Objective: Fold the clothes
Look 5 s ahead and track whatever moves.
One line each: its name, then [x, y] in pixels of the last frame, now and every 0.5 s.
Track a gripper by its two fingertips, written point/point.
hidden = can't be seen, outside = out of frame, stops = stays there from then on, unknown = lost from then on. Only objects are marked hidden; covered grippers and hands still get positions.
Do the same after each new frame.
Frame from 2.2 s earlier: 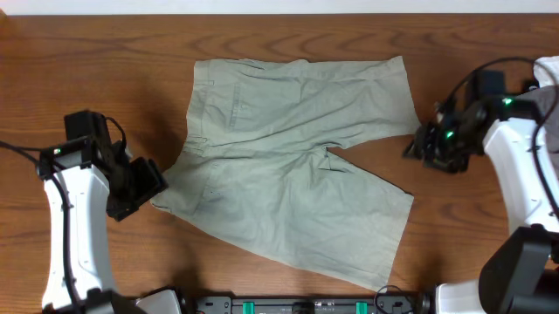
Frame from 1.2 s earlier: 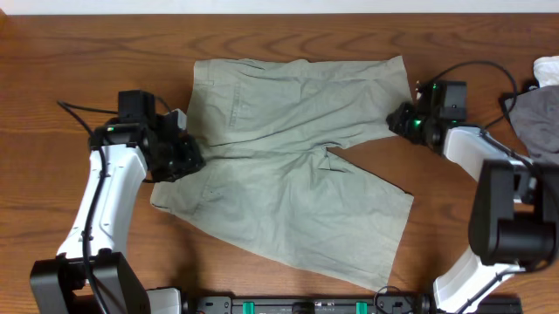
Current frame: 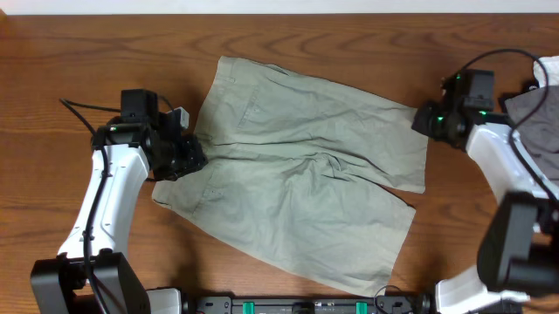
khaki shorts: [292, 174] [292, 173] [293, 171] [293, 171] [296, 170] [300, 169] [300, 169] [300, 169] [300, 169] [298, 163] [296, 152]
robot's left gripper: [200, 162]/[207, 160] [200, 162]/[207, 160] [200, 162]/[208, 160] [223, 154]/[230, 154] [225, 160]/[231, 160] [223, 164]/[229, 164] [222, 164]/[229, 164] [217, 163]/[234, 164] [211, 151]/[236, 152] [206, 145]/[236, 146] [206, 145]/[236, 146]
robot's right gripper: [416, 119]/[418, 120] [404, 95]/[404, 95] [417, 86]/[417, 86] [380, 97]/[381, 98] [394, 93]/[394, 93] [425, 87]/[425, 87] [385, 111]/[387, 111] [444, 95]/[445, 96] [423, 97]/[425, 97] [389, 135]/[389, 135] [368, 79]/[368, 79]

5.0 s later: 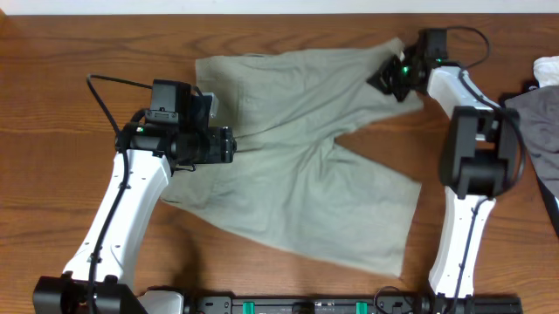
khaki shorts: [296, 152] [305, 139] [305, 139] [305, 139] [305, 139] [305, 139] [305, 139] [305, 139] [306, 133] [309, 125] [310, 124]
robot's left gripper: [206, 145]/[236, 146] [204, 149]/[234, 148] [172, 185]/[203, 175] [171, 215]/[193, 198] [189, 213]/[192, 210] [190, 212]/[193, 210] [189, 212]/[193, 209] [189, 212]/[193, 209] [190, 212]/[193, 210] [185, 201]/[187, 200] [204, 237]/[216, 224]
robot's right gripper: [368, 79]/[368, 79] [385, 23]/[385, 23] [469, 10]/[472, 11] [447, 85]/[455, 88] [411, 131]/[418, 134] [412, 165]/[422, 168] [399, 230]/[421, 247] [395, 233]/[406, 244] [406, 230]/[406, 230] [431, 174]/[431, 174] [432, 171]/[432, 171]

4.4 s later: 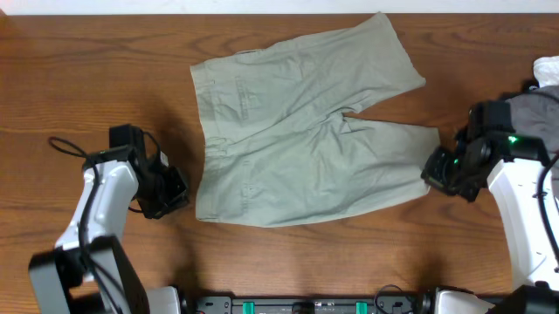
khaki shorts: [308, 125] [310, 124] [311, 123] [313, 123] [318, 120] [320, 118] [315, 114] [309, 111] [304, 109] [301, 112] [301, 119]
robot's left gripper: [186, 200]/[187, 199] [199, 232]/[212, 219] [209, 221]/[216, 212] [220, 226]/[220, 225] [212, 248]/[213, 247] [200, 187]/[201, 187] [191, 141]/[192, 140] [173, 135]/[191, 129] [153, 150]/[180, 138] [172, 168]/[196, 154] [174, 167]/[198, 152]
robot's right gripper: [429, 178]/[429, 178] [432, 172]/[432, 172] [432, 169]/[432, 169] [434, 165]/[434, 165] [463, 130]/[463, 130] [438, 72]/[438, 72] [407, 30]/[407, 30] [391, 26]/[399, 36] [416, 77]/[435, 89] [391, 91]/[411, 97] [404, 137]/[404, 137]

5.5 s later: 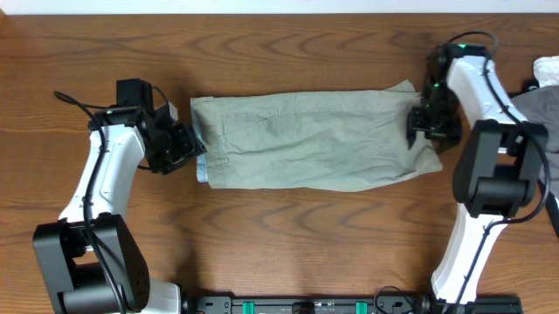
khaki shorts: [316, 139] [316, 139] [316, 140] [319, 141] [321, 142] [321, 142] [319, 151] [318, 163] [319, 169] [318, 166] [317, 159]
robot's left gripper: [189, 159]/[206, 149] [226, 154]/[227, 154] [228, 172]/[229, 172] [228, 172]/[229, 172] [231, 159]/[232, 159] [256, 121]/[257, 120] [265, 121]/[265, 121] [246, 97]/[246, 97] [271, 107]/[273, 106] [296, 181]/[298, 182] [281, 204]/[282, 204]
robot's right gripper: [413, 147]/[438, 151] [384, 108]/[384, 108] [324, 131]/[324, 131] [381, 119]/[381, 119] [393, 112]/[393, 112] [294, 131]/[294, 131] [295, 166]/[295, 166] [309, 203]/[309, 203] [325, 166]/[325, 166] [342, 165]/[342, 165] [340, 143]/[340, 143]

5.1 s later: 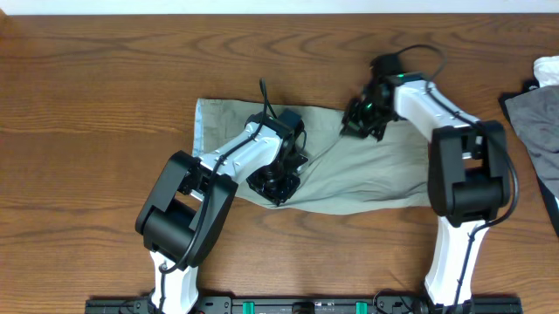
khaki shorts: [316, 158] [313, 158] [307, 158] [307, 153] [307, 144] [307, 144] [307, 144] [307, 144] [307, 144] [287, 143] [262, 142]
robot's left gripper: [281, 204]/[281, 204] [273, 189]/[276, 190] [328, 171]/[334, 175] [329, 191]/[335, 193] [328, 194]/[331, 195] [273, 131]/[294, 133] [172, 139]/[198, 122] [170, 144]/[200, 132] [182, 147]/[209, 137] [221, 146]/[230, 144] [210, 153]/[210, 152]
robot's right gripper: [344, 130]/[344, 130] [380, 106]/[380, 106] [380, 159]/[381, 159] [365, 168]/[367, 170] [404, 121]/[404, 123] [411, 115]/[414, 122] [391, 108]/[403, 109] [331, 143]/[343, 141] [334, 171]/[340, 172] [335, 171]/[342, 173] [344, 163]/[351, 165]

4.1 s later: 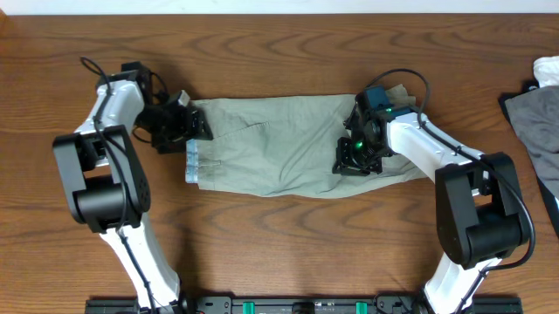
khaki shorts: [307, 144] [282, 143] [257, 141] [245, 141] [293, 148] [297, 150] [304, 154] [312, 159] stops
robot's left gripper: [190, 146]/[213, 138] [224, 147]/[228, 146] [195, 142]/[196, 142] [197, 109]/[198, 110] [280, 121]/[281, 121] [295, 130]/[296, 130] [295, 131]/[296, 131] [310, 135]/[311, 135] [341, 147]/[355, 149] [314, 137]/[336, 140] [271, 131]/[275, 132]
robot's right gripper: [334, 171]/[340, 172] [335, 171]/[342, 173] [352, 153]/[359, 155] [368, 134]/[376, 137] [372, 139]/[380, 142] [378, 142]/[380, 143] [357, 144]/[357, 144] [359, 152]/[359, 152] [361, 153]/[361, 153] [382, 161]/[382, 161] [354, 134]/[358, 134]

